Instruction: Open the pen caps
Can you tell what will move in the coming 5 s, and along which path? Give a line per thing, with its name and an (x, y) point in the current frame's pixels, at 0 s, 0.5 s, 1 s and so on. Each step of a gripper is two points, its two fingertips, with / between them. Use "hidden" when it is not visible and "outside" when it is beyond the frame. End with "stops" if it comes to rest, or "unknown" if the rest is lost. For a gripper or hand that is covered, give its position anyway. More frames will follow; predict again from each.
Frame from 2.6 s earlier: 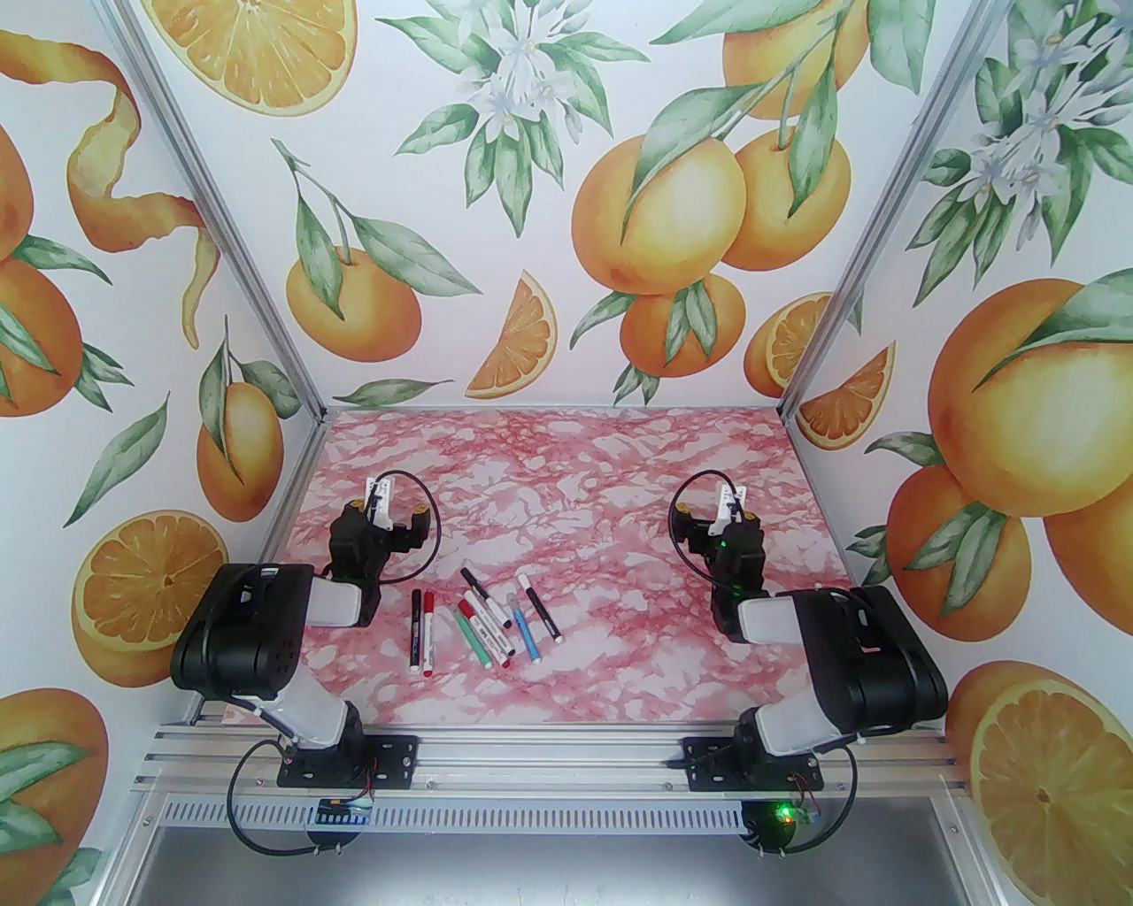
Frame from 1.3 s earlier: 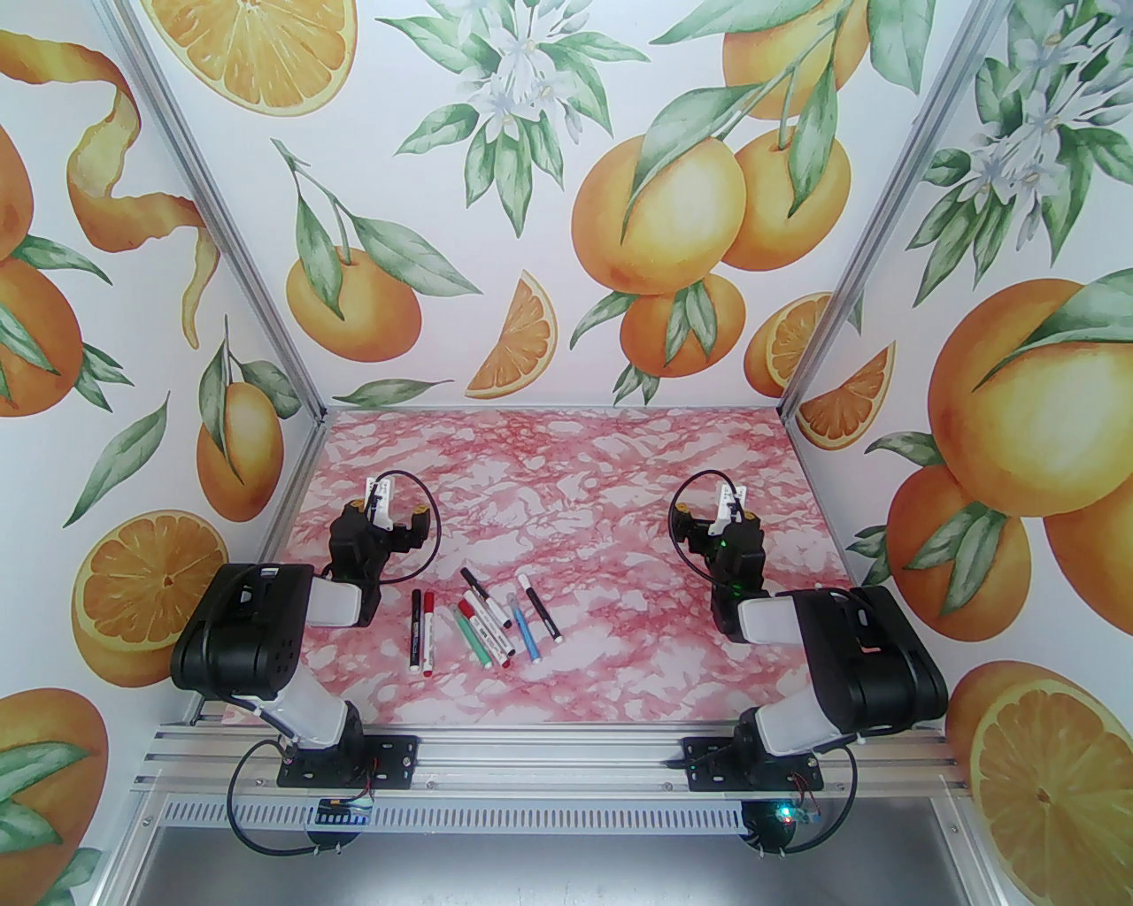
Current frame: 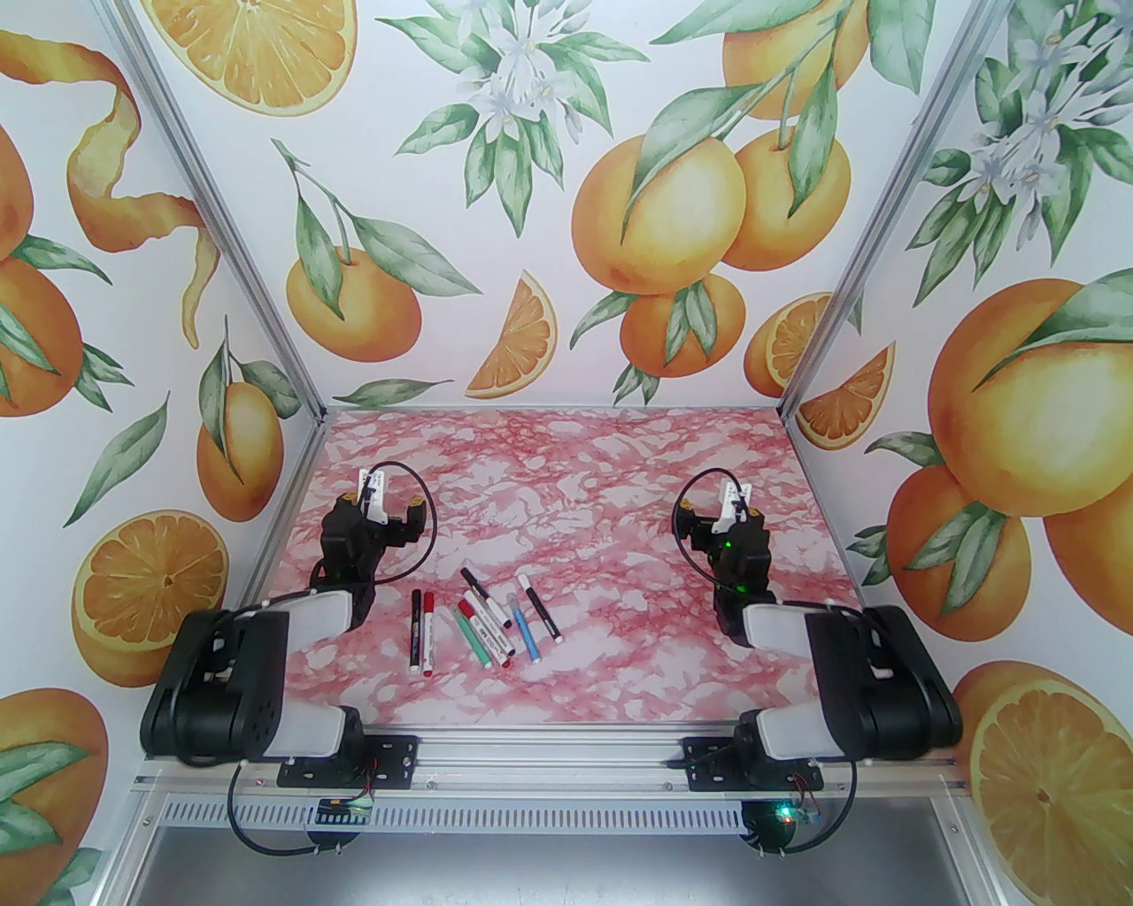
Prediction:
black marker pen: (416, 630) (416, 630) (416, 630) (416, 630) (415, 630) (412, 632) (407, 633) (406, 620) (453, 578) (544, 561) (562, 568)
black pen cap: (416, 598) (416, 598) hidden hidden hidden hidden hidden hidden (454, 543) (551, 526) hidden
left gripper: (349, 494)/(418, 501) (338, 476)/(420, 481) (363, 533)/(422, 539) (388, 590)/(424, 597) (393, 610)/(423, 616) (394, 624)/(420, 627) (396, 629)/(414, 629) (399, 616)/(414, 617) (447, 571)/(460, 575) (540, 555)/(549, 562) (558, 561)/(566, 569)
right gripper: (685, 503)/(756, 510) (697, 478)/(779, 494) (662, 510)/(710, 531) (627, 542)/(641, 568) (618, 555)/(625, 579) (617, 557)/(625, 582) (616, 556)/(623, 580) (615, 551)/(622, 576) (614, 528)/(621, 555) (604, 517)/(611, 543) (603, 519)/(611, 545)

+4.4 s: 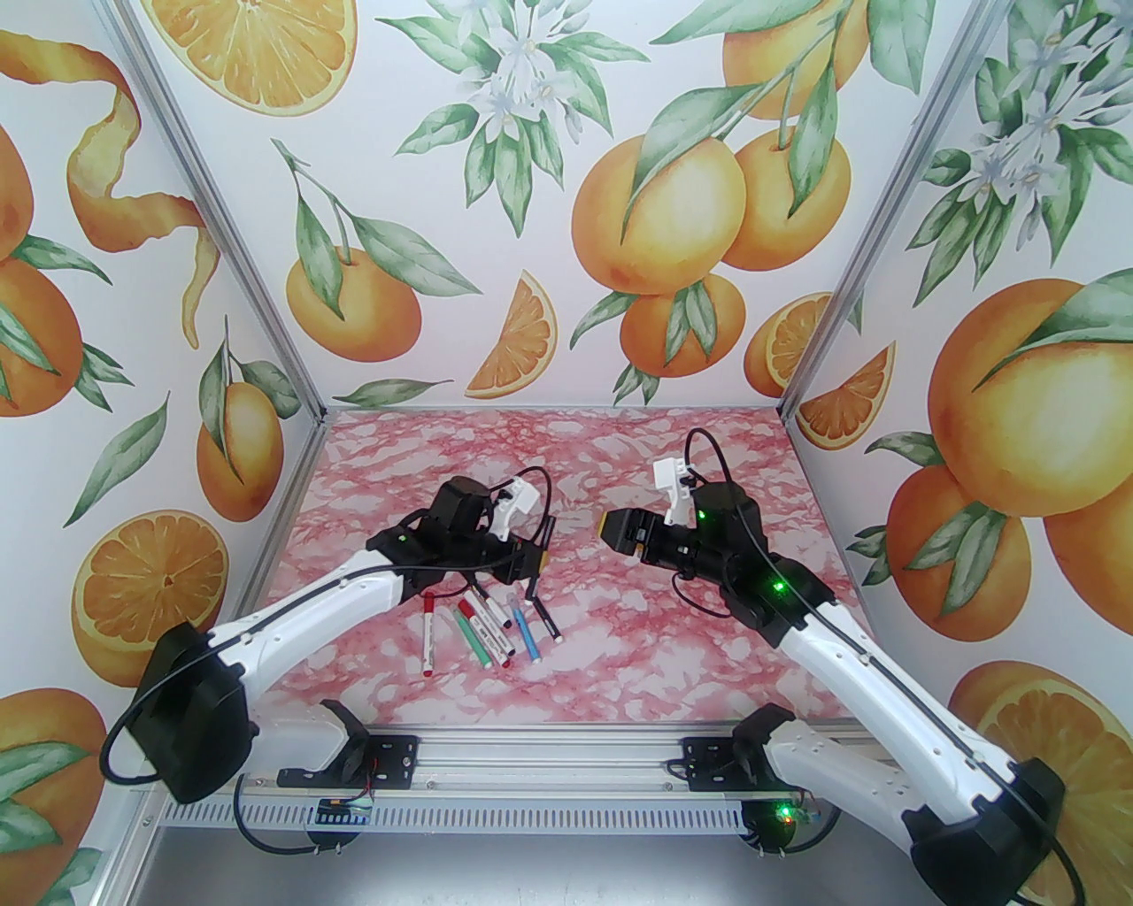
black marker pen: (540, 559) (558, 567) (577, 574) (591, 580) (591, 580) (591, 580) (591, 582) (591, 585) (591, 590) (590, 592) (583, 585)
left gripper: (536, 554)/(545, 561) (554, 560)/(563, 568) (572, 565)/(581, 575) (586, 570)/(595, 580) (586, 570)/(595, 580) (586, 570)/(595, 580) (587, 571)/(596, 582) (588, 575)/(599, 585) (589, 580)/(601, 591) (589, 582)/(600, 594) (583, 573)/(595, 587)
right gripper: (604, 517)/(611, 543) (603, 519)/(611, 544) (602, 521)/(611, 546) (602, 523)/(610, 547) (600, 528)/(607, 548) (600, 533)/(607, 547) (602, 537)/(609, 548) stops

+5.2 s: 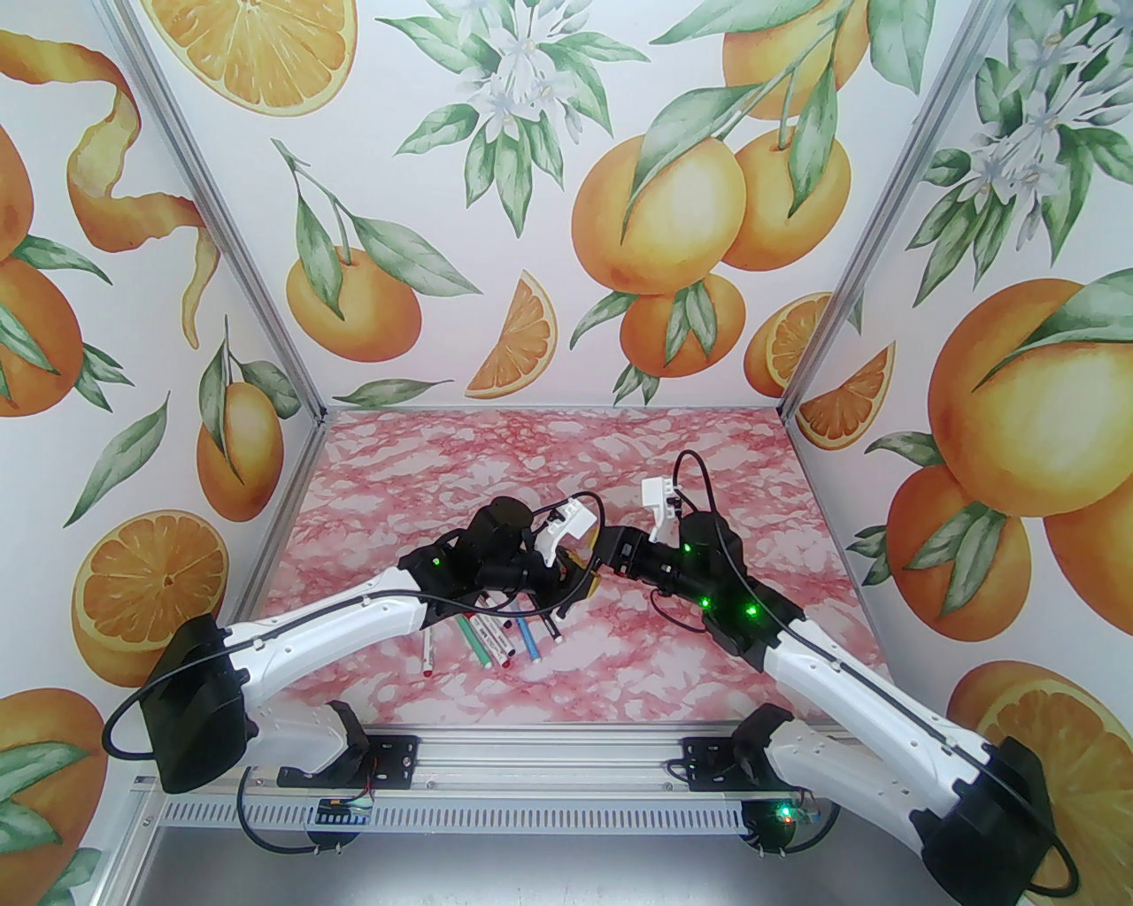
black marker pen: (581, 582) (578, 577) (574, 574) (557, 569) (531, 559) (529, 533) (513, 532) (504, 533) stops
left gripper: (581, 570)/(593, 584) (578, 566)/(591, 580) (575, 560)/(588, 575) (557, 553)/(569, 566) (529, 547)/(542, 554) (528, 520)/(540, 527) (512, 520)/(524, 527) (502, 520)/(515, 527) stops
right gripper: (598, 542)/(605, 552) (594, 537)/(602, 548) (593, 527)/(600, 538) (606, 512)/(612, 523) (627, 495)/(632, 506) (620, 520)/(627, 529) stops

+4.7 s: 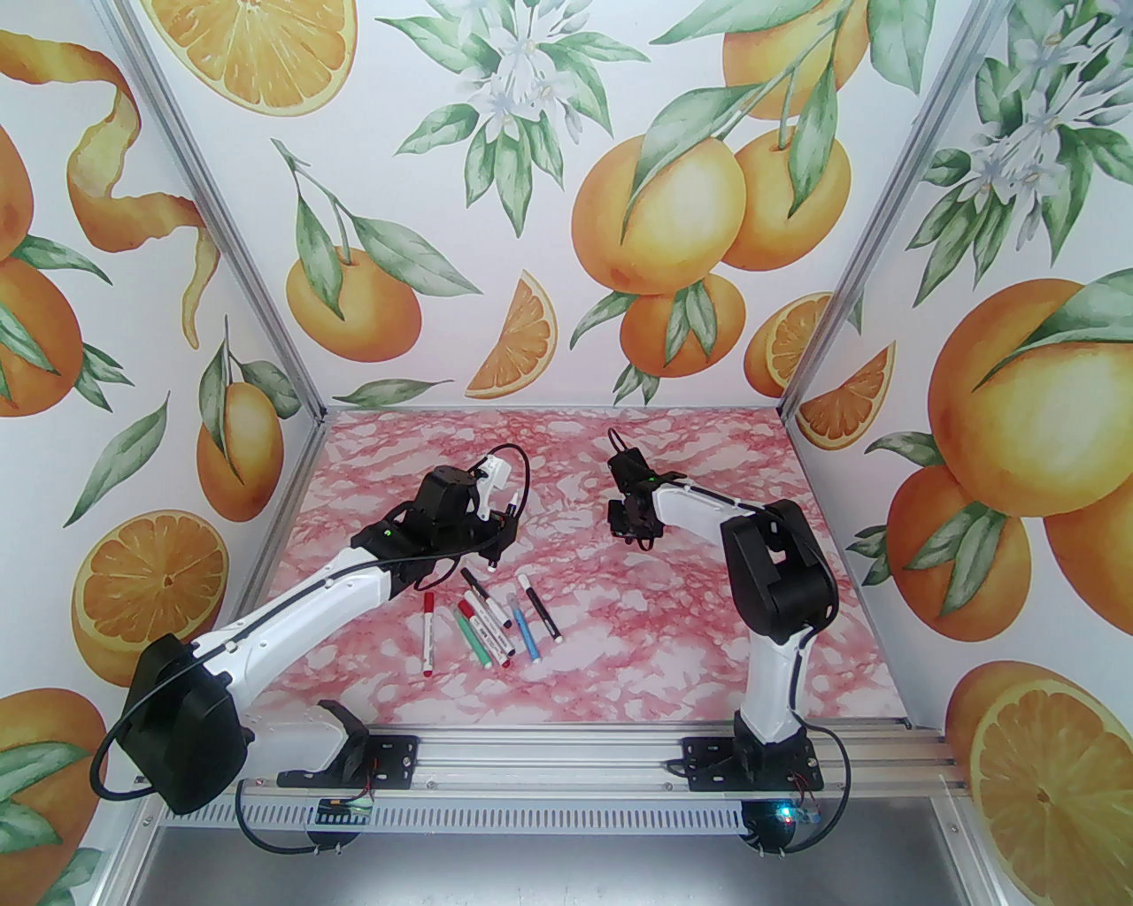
black marker pen: (503, 536) (503, 536) (505, 538) (506, 540) (511, 541) (513, 540) (512, 538) (511, 538) (505, 536) (478, 529) (461, 519)
black pen cap: (628, 536) (628, 536) hidden hidden hidden (637, 538) (635, 544) (627, 537) (601, 532) (577, 537) (569, 538)
left gripper: (501, 524)/(513, 531) (501, 524)/(513, 531) (503, 526)/(515, 533) (505, 527)/(517, 534) (510, 528)/(522, 535) (513, 528)/(525, 535) (512, 526)/(524, 533) (511, 526)/(524, 533) (504, 525)/(516, 531) (475, 520)/(487, 522) (456, 511)/(469, 513)
right gripper: (623, 527)/(634, 533) (623, 527)/(634, 533) (623, 533)/(634, 538) (623, 533)/(634, 538) (629, 529)/(642, 531) (631, 533)/(645, 533) (630, 539)/(644, 539) (624, 531)/(650, 531) (615, 527)/(646, 531) (598, 543)/(617, 557) (592, 535)/(604, 557)

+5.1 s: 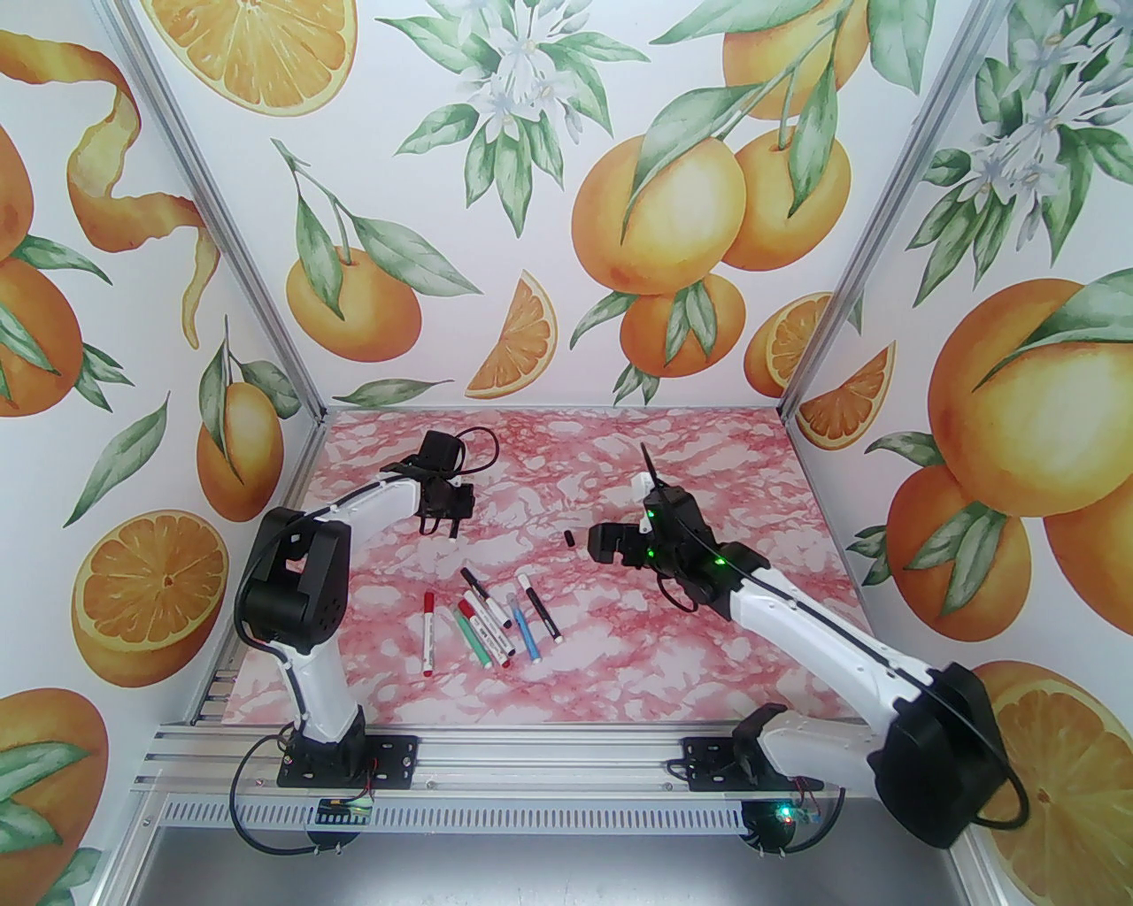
white marker with red cap: (427, 633) (427, 633) (427, 633) (427, 633) (427, 633) (427, 633) (426, 633) (431, 623) (464, 573) (530, 540) (565, 536)
left gripper: (453, 510)/(466, 511) (443, 522)/(457, 524) (436, 523)/(460, 525) (428, 542)/(459, 544) (420, 588)/(452, 590) (414, 614)/(447, 616) (412, 629)/(441, 630) (424, 621)/(440, 622) (457, 570)/(470, 573) (525, 537)/(534, 544) (560, 532)/(569, 541)
right gripper: (591, 533)/(602, 556) (597, 527)/(607, 552) (602, 530)/(612, 554) (604, 530)/(612, 556) (599, 529)/(607, 556) (595, 535)/(604, 560) (594, 537)/(603, 561) (590, 533)/(599, 558) (582, 511)/(591, 535) (578, 483)/(585, 510) (574, 489)/(581, 513)

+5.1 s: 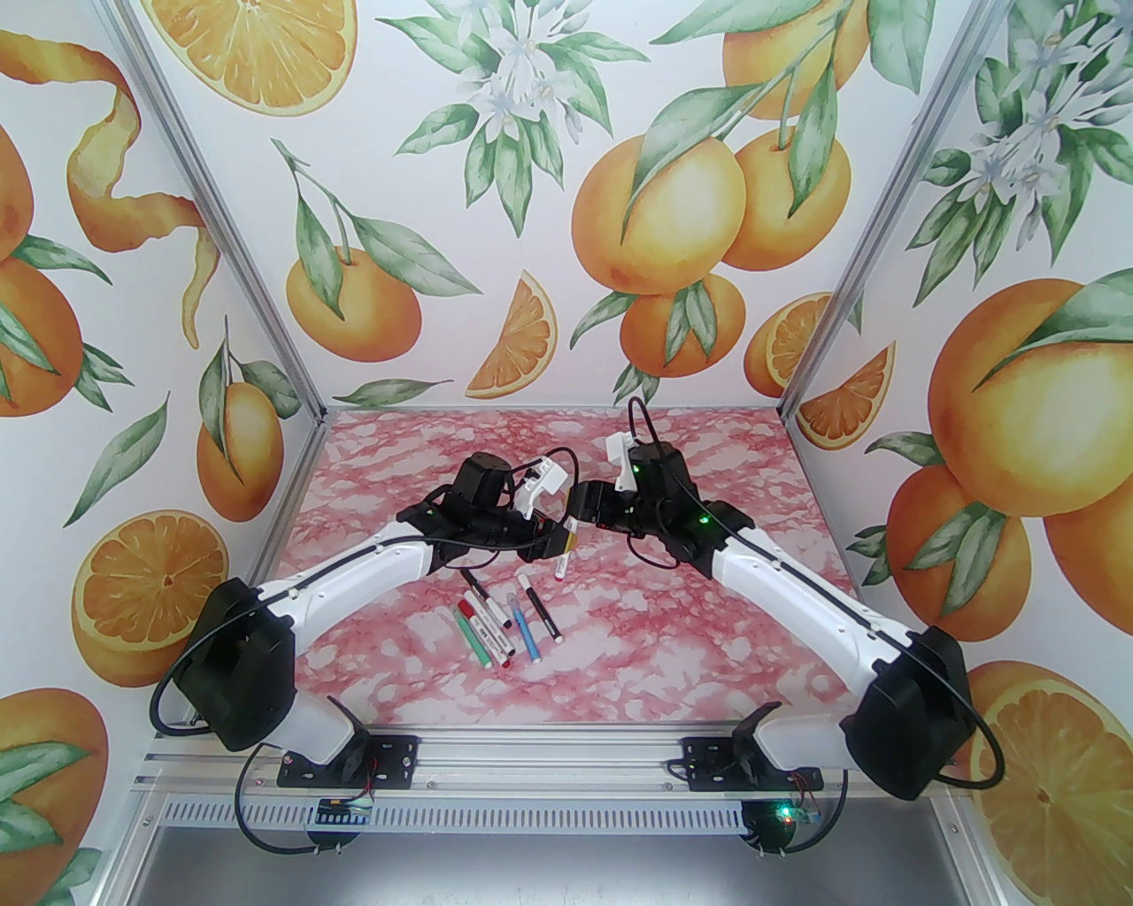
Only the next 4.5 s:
white marker with red cap: (570, 536) (579, 538) (580, 541) (581, 542) (579, 540) (584, 542) (593, 535) (589, 530) (580, 524) (574, 523)
left gripper: (565, 533)/(574, 542) (574, 536)/(582, 545) (575, 537)/(584, 548) (575, 538)/(584, 549) (574, 536)/(584, 547) (579, 538)/(589, 549) (586, 533)/(597, 543) (582, 527)/(594, 538) (574, 519)/(586, 532) (569, 517)/(581, 530)
right gripper: (574, 492)/(581, 515) (579, 499)/(588, 511) (581, 500)/(590, 511) (582, 501)/(591, 511) (582, 499)/(591, 510) (589, 503)/(598, 513) (600, 499)/(609, 510) (597, 493)/(605, 504) (588, 486)/(597, 496) (583, 484)/(592, 494)

